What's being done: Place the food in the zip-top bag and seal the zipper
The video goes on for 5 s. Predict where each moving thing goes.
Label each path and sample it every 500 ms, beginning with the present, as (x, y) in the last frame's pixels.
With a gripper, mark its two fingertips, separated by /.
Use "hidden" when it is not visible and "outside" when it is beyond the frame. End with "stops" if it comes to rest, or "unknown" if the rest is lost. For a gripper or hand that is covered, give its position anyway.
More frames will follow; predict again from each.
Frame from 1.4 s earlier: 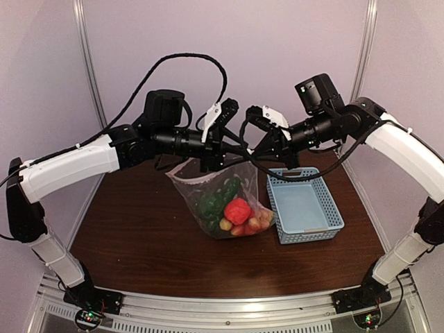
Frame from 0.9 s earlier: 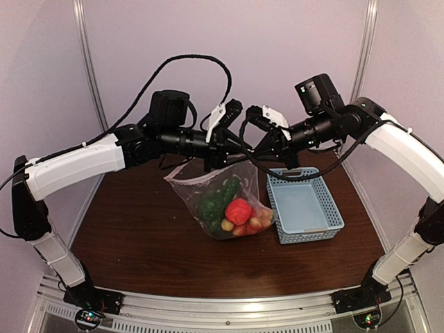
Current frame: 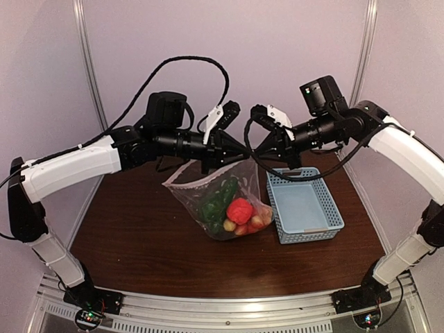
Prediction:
clear zip-top bag of food: (222, 199) (218, 201) (217, 202) (217, 201) (217, 201) (221, 197) (226, 193) (230, 189) (233, 189) (232, 188) (229, 176)
robot's left gripper: (248, 153)/(248, 156) (229, 159)/(230, 161) (235, 162)/(236, 164) (234, 155)/(237, 164) (234, 158)/(235, 162) (234, 158)/(234, 160) (218, 157)/(219, 160) (200, 167)/(201, 169) (190, 173)/(191, 175) (187, 172)/(188, 174) (184, 160)/(185, 162)
robot's right gripper: (254, 155)/(254, 155) (265, 147)/(266, 138) (238, 174)/(238, 162) (235, 166)/(235, 166) (236, 166)/(236, 166) (247, 156)/(247, 156) (261, 144)/(261, 144) (266, 145)/(266, 145) (268, 146)/(268, 146) (266, 146)/(266, 146) (254, 135)/(254, 135)

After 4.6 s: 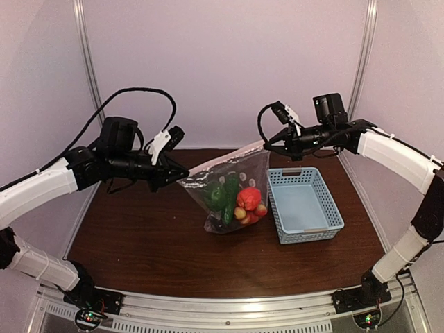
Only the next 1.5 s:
clear zip-top bag of food: (231, 188) (228, 171) (215, 192) (214, 205)
robot's left gripper: (186, 171)/(187, 173) (190, 145)/(191, 146) (182, 181)/(186, 189) (149, 133)/(171, 145)
robot's right gripper: (265, 146)/(265, 146) (249, 126)/(249, 126) (255, 170)/(256, 164) (290, 140)/(301, 130)

